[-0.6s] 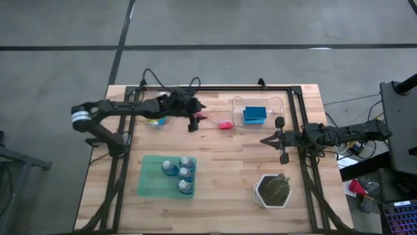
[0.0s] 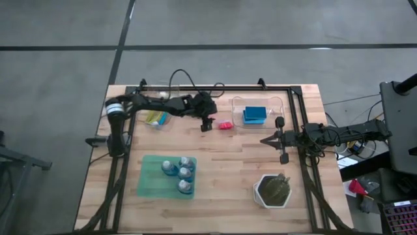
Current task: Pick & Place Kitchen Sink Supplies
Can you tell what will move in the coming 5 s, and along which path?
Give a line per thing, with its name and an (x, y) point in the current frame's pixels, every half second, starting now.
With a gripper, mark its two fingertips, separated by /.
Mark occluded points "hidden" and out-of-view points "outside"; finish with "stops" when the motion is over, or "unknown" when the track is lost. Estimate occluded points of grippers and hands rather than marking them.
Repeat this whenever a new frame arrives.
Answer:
pink dish brush: (213, 119) (210, 119) (207, 119) (184, 100) (165, 90) (158, 102) (160, 106) stops
robot's left gripper: (214, 109)/(216, 118) (212, 115)/(213, 122) (209, 119)/(209, 120) (199, 94)/(200, 96) (164, 82)/(165, 84) (159, 101)/(161, 102) (159, 100)/(162, 103) (161, 92)/(167, 97) (169, 113)/(169, 113) (163, 128)/(163, 128) (156, 137)/(156, 137)

